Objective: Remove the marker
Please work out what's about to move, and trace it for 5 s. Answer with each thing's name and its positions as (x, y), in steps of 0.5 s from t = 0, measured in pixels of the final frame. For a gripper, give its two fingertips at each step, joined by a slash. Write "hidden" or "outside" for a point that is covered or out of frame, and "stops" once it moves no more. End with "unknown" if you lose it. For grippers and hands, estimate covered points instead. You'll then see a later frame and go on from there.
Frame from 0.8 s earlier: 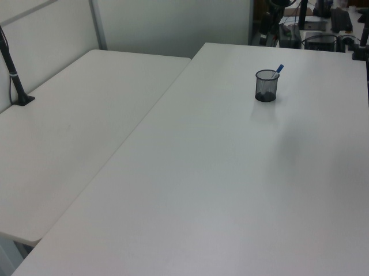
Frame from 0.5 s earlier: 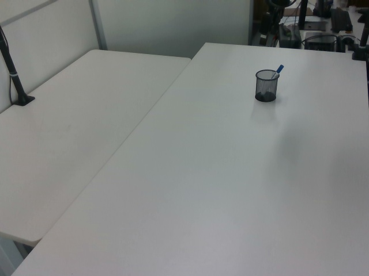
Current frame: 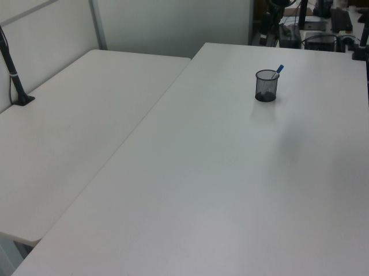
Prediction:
blue and white marker: (271, 81) (271, 81) (271, 81) (271, 81) (271, 81) (271, 79) (271, 76) (279, 43) (286, 66) (288, 102) (287, 127)
gripper: (272, 34)/(263, 44) (276, 33)/(272, 44) (281, 35)/(279, 50) (283, 46)/(281, 61) (280, 60)/(277, 74) (279, 68)/(278, 72) (278, 68)/(278, 71) (287, 33)/(286, 36) (304, 33)/(304, 36) (291, 91)/(290, 93) (287, 109)/(285, 111)

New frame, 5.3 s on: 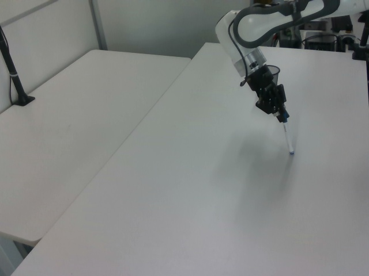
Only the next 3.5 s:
blue and white marker: (288, 133) (277, 144) (262, 145) (264, 142) (274, 132) (282, 124) (289, 118) (294, 113)
gripper: (286, 119)/(284, 122) (268, 131)/(265, 133) (245, 134)/(242, 137) (243, 132)/(232, 145) (242, 121)/(229, 135) (253, 74)/(237, 86) (274, 41)/(261, 51) (278, 35)/(269, 46)

